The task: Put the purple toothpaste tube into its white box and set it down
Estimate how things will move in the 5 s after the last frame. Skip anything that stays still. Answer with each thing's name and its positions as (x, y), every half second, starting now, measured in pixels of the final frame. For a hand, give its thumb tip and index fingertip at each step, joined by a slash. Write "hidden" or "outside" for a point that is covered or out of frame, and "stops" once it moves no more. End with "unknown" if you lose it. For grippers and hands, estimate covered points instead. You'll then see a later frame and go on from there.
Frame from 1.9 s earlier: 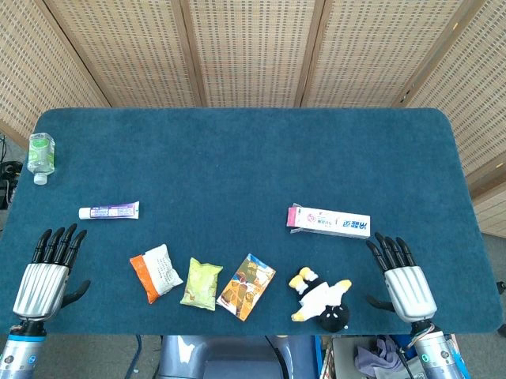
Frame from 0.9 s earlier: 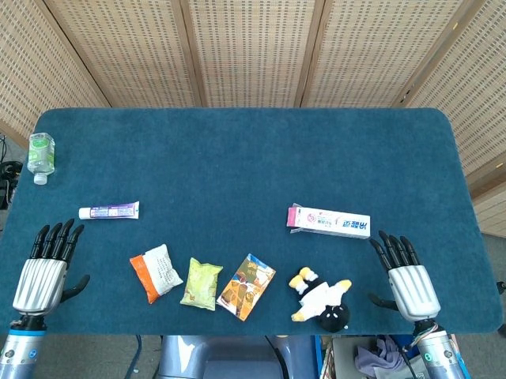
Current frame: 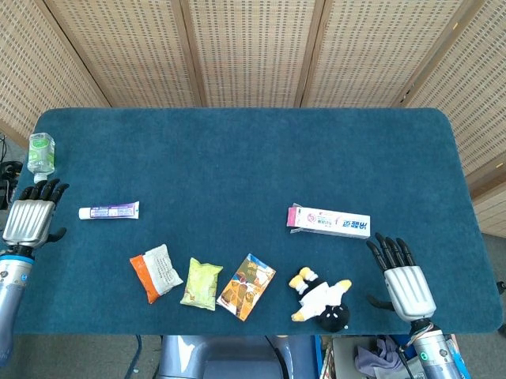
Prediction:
purple toothpaste tube: (109, 211) (109, 211) (109, 211) (109, 211) (113, 209) (116, 203) (113, 192) (115, 190) (118, 191) stops
left robot hand: (65, 229)/(69, 186) (68, 220)/(71, 188) (80, 222)/(82, 194) (86, 221)/(88, 196) (97, 219)/(97, 200) (103, 213)/(101, 198) (100, 201)/(99, 187) (101, 198)/(98, 184) (104, 199)/(101, 185) (106, 199)/(104, 185) (108, 200)/(105, 186)
right robot hand: (367, 297)/(367, 242) (366, 298)/(366, 242) (368, 296)/(368, 241) (370, 296)/(369, 241) (370, 295)/(370, 240) (370, 294)/(371, 238) (366, 291)/(368, 236) (352, 277)/(351, 222) (321, 259)/(314, 206) (317, 246)/(312, 196) (328, 240)/(329, 201)

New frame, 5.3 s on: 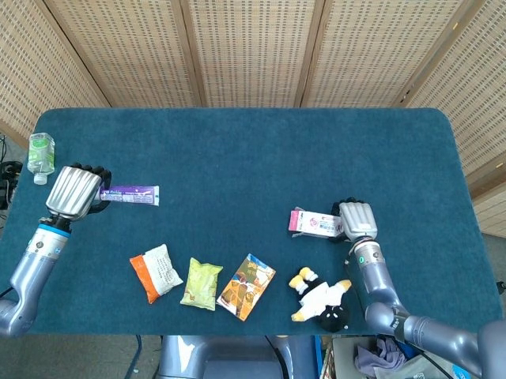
purple toothpaste tube: (123, 193) (125, 194) (145, 209) (170, 221) (178, 225) (185, 227) (192, 226) stops
white and pink toothpaste box: (328, 225) (320, 223) (289, 226) (279, 228) (276, 228) (273, 230) (273, 231) stops
left robot hand: (109, 201)/(107, 187) (111, 201)/(108, 188) (130, 215)/(128, 201) (153, 225)/(154, 210) (161, 229)/(163, 215) (168, 231)/(170, 217) (176, 230)/(178, 216) (182, 231)/(183, 217) (181, 232)/(182, 218) stops
right robot hand: (330, 238)/(333, 212) (319, 236)/(324, 211) (291, 241)/(294, 212) (281, 243)/(283, 215) (278, 243)/(280, 214) (276, 244)/(278, 216) (276, 246)/(278, 217) (274, 246)/(276, 218) stops

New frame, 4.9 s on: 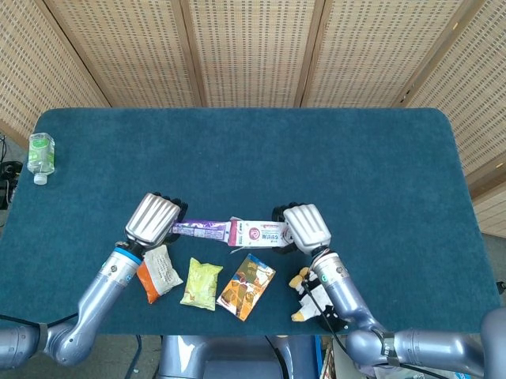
purple toothpaste tube: (195, 228) (194, 228) (184, 226) (193, 231) (196, 231) (204, 234) (213, 235) (217, 235) hidden hidden hidden
white and pink toothpaste box: (271, 234) (270, 234) (269, 235) (267, 235) (266, 236) (262, 238) (258, 238) (259, 233) (266, 224) (271, 214) (279, 205)
left robot hand: (179, 234)/(180, 220) (178, 235)/(179, 220) (168, 233)/(168, 219) (177, 237)/(177, 222) (182, 238)/(181, 223) (189, 240)/(188, 226) (196, 241)/(197, 226) (206, 236)/(212, 218) (217, 227)/(232, 201) (219, 219)/(235, 196) (211, 216)/(233, 186)
right robot hand: (272, 248)/(274, 220) (272, 248)/(274, 220) (270, 248)/(273, 220) (269, 249)/(271, 220) (268, 250)/(271, 222) (265, 252)/(267, 223) (262, 252)/(264, 223) (259, 248)/(262, 218) (258, 239)/(265, 209) (265, 228)/(276, 200) (275, 220)/(288, 193)

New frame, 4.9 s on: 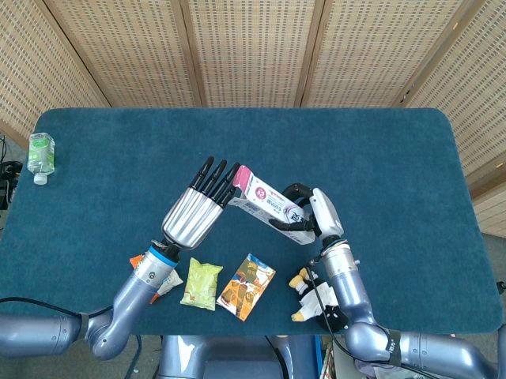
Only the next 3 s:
white and pink toothpaste box: (274, 206) (300, 201) (342, 204) (369, 223) (371, 245) (365, 253) (364, 254)
left robot hand: (214, 216)/(235, 188) (198, 219)/(225, 179) (150, 209)/(172, 163) (128, 230)/(142, 180) (119, 238)/(132, 190) (119, 240)/(131, 192) (113, 260)/(120, 209)
right robot hand: (270, 221)/(283, 194) (294, 214)/(309, 190) (338, 219)/(352, 193) (372, 239)/(383, 214) (368, 256)/(379, 233) (364, 265)/(373, 231) (366, 264)/(377, 215)

